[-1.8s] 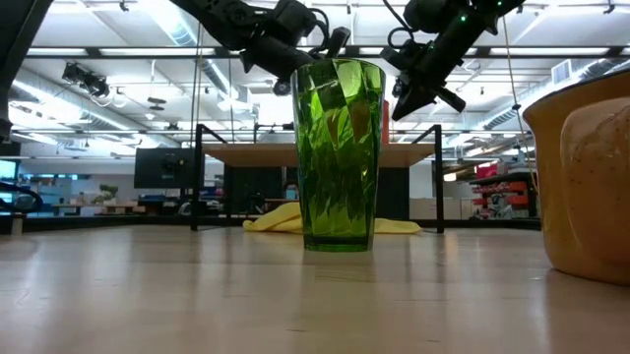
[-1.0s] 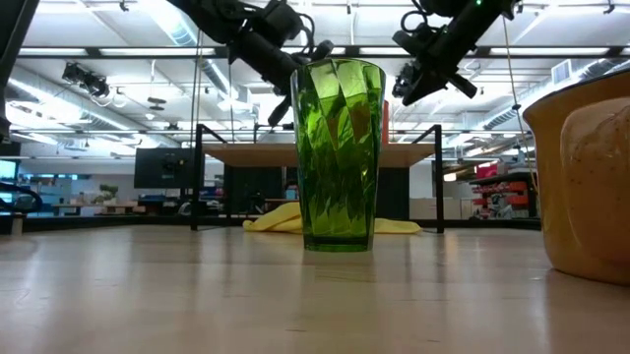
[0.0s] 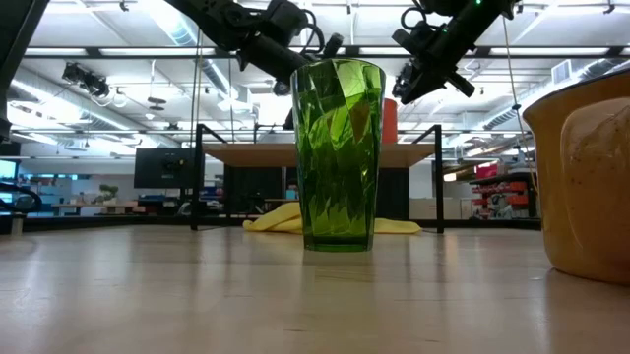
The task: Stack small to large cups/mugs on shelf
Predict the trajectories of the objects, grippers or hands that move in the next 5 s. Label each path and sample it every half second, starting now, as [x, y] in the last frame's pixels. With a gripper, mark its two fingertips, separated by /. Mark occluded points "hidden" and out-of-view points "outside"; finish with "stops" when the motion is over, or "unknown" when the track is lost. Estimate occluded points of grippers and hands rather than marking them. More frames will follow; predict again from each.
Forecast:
robot's left gripper: [352, 105]/[352, 105] [354, 93]/[354, 92] [316, 56]/[316, 56] [251, 34]/[252, 30] [230, 15]/[231, 13] outside [242, 18]/[245, 14] [230, 10]/[231, 7] [218, 7]/[219, 5] [221, 11]/[223, 8] [222, 10]/[223, 7]
robot's right gripper: [402, 103]/[402, 103] [402, 95]/[402, 96] [423, 12]/[423, 13] outside outside outside outside outside/[585, 6] [628, 73]/outside outside outside

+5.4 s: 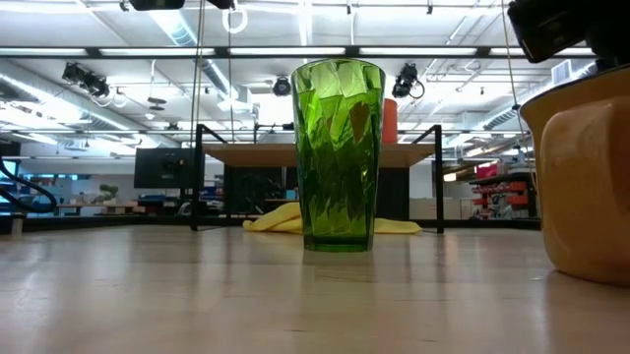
orange-brown mug: [620, 177] [604, 178] [535, 178] [567, 158] [503, 49] [437, 54] [378, 72] [341, 82] [319, 89] [320, 107] [318, 112]
robot's left gripper: [222, 10]/[223, 8] [224, 11]/[225, 8] [218, 6]/[219, 3] [215, 3]/[216, 1] [217, 17]/[217, 16] [231, 33]/[233, 31] [250, 63]/[252, 61] [252, 76]/[253, 75] [255, 85]/[255, 85] [268, 87]/[269, 86] [279, 106]/[281, 106]
robot's right gripper: outside [603, 142]/[603, 143] [521, 139]/[521, 140] [532, 130]/[531, 131] [487, 41]/[487, 43] [435, 44]/[435, 45] [378, 57]/[378, 58] [342, 67]/[342, 68] [326, 71]/[326, 72] [327, 95]/[327, 95] [325, 96]/[326, 97]

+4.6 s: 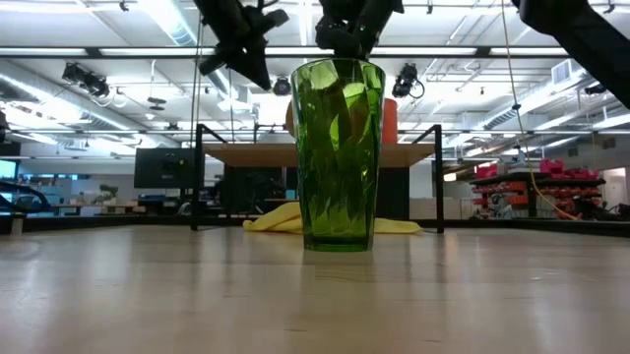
orange-brown mug: [320, 109] [318, 112] [319, 112] [319, 113] [319, 114] [318, 115] [316, 116] [312, 117] stops
robot's left gripper: [269, 88]/[269, 88] [280, 108]/[281, 107] [289, 103]/[291, 102] [296, 97]/[297, 96] [297, 96]/[298, 95] [299, 95]/[300, 93] [299, 94]/[301, 93] [298, 96]/[298, 95] [269, 58]/[269, 58] [234, 84]/[234, 84] [238, 82]/[238, 82]
robot's right gripper: [328, 97]/[328, 97] [325, 96]/[325, 97] [326, 97]/[326, 97] [328, 98]/[328, 98] [323, 106]/[323, 106] [323, 107]/[324, 108] [321, 106]/[322, 108] [319, 105]/[321, 107] [330, 62]/[333, 65] [387, 9]/[388, 10] [380, 55]/[381, 55]

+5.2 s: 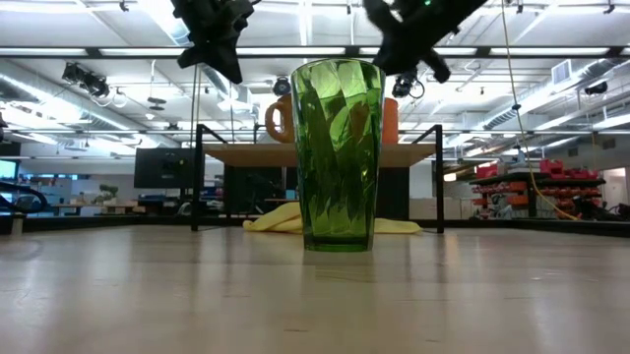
robot's left gripper: [239, 83]/[241, 82] [244, 82]/[244, 82] [244, 81]/[244, 81] [244, 82]/[245, 81] [244, 82]/[245, 81] [244, 81]/[245, 81] [244, 82]/[244, 81] [251, 108]/[252, 108] [255, 108]/[257, 106] [273, 120]/[274, 120] [264, 104]/[264, 103]
robot's right gripper: [367, 77]/[367, 77] [352, 75]/[353, 75] [359, 84]/[359, 84] [367, 94]/[367, 94] [371, 99]/[371, 99] [374, 101]/[374, 101] [369, 97]/[369, 97] [382, 39]/[383, 40] [410, 37]/[411, 38] [407, 43]/[407, 43] [407, 42]/[408, 43]

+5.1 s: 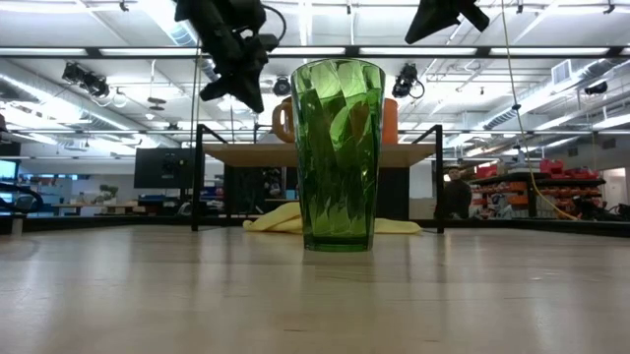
robot's left gripper: [262, 110]/[263, 109] [278, 118]/[278, 118] [292, 108]/[293, 108] [301, 101]/[301, 101] [307, 96]/[308, 95] [306, 94]/[308, 92] [283, 92]/[284, 91] [240, 46]/[240, 45] [236, 12]/[237, 9] [264, 21]/[265, 19] [281, 42]/[282, 40]
robot's right gripper: [407, 42]/[407, 43] [407, 41]/[407, 41] [407, 41]/[407, 42] [396, 32]/[396, 32] [370, 42]/[370, 42] [373, 44]/[373, 45] [385, 40]/[385, 40] [414, 6]/[414, 7] [515, 25]/[516, 26] [511, 104]/[513, 111] [438, 142]/[441, 148]

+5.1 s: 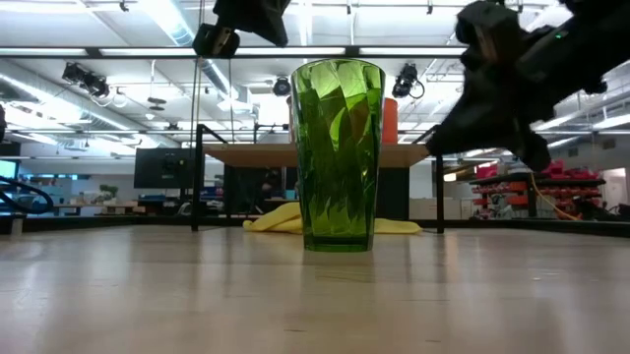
tall green glass: [339, 153] [339, 153] [312, 153] [286, 153] [260, 152] [261, 152] [262, 152] [271, 145] [279, 122] [273, 92] [259, 63]
robot's left gripper: [281, 46]/[282, 44] [273, 57]/[274, 56] [262, 57]/[262, 56] [226, 66]/[227, 65] [225, 78]/[230, 73] [229, 95]/[237, 89] [234, 109]/[243, 102] [242, 110]/[247, 107] [244, 107]/[245, 106] [240, 43]/[240, 43] [237, 40]/[237, 39]
robot's right gripper: [430, 149]/[433, 154] [388, 167]/[391, 171] [333, 151]/[334, 153] [340, 154]/[342, 155] [354, 141]/[358, 148] [358, 142]/[363, 151] [359, 144]/[364, 152] [360, 145]/[365, 153] [362, 144]/[367, 153] [397, 46]/[399, 58] outside/[437, 5]

